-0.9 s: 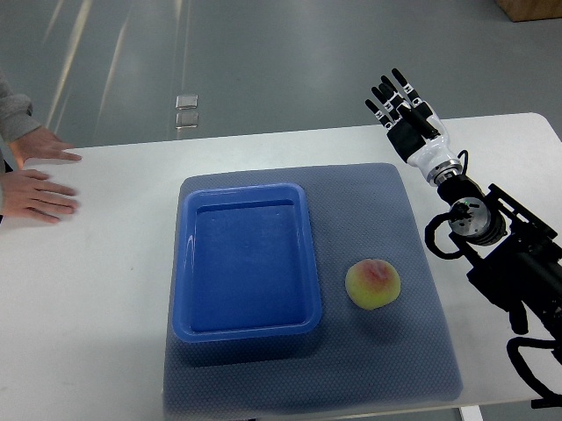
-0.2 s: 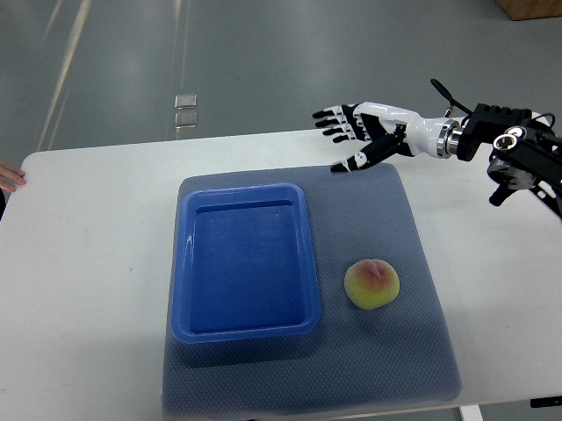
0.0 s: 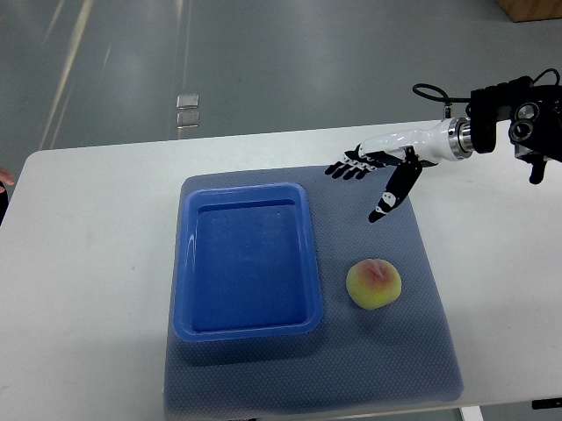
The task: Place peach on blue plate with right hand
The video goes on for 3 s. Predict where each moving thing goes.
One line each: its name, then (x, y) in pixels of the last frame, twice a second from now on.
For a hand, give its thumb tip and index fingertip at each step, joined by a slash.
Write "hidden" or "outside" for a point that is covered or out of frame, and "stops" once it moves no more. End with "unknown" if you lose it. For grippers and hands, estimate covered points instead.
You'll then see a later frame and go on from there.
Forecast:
yellow-red peach: (372, 283) (372, 283) (372, 283) (364, 246) (292, 217) (263, 231) (247, 256)
black and white robot hand: (371, 219)/(326, 173) (406, 287)/(349, 241) (392, 301)/(349, 261) (381, 262)/(344, 225) (307, 233)/(272, 196) (282, 237)/(243, 195) (271, 249)/(227, 201)

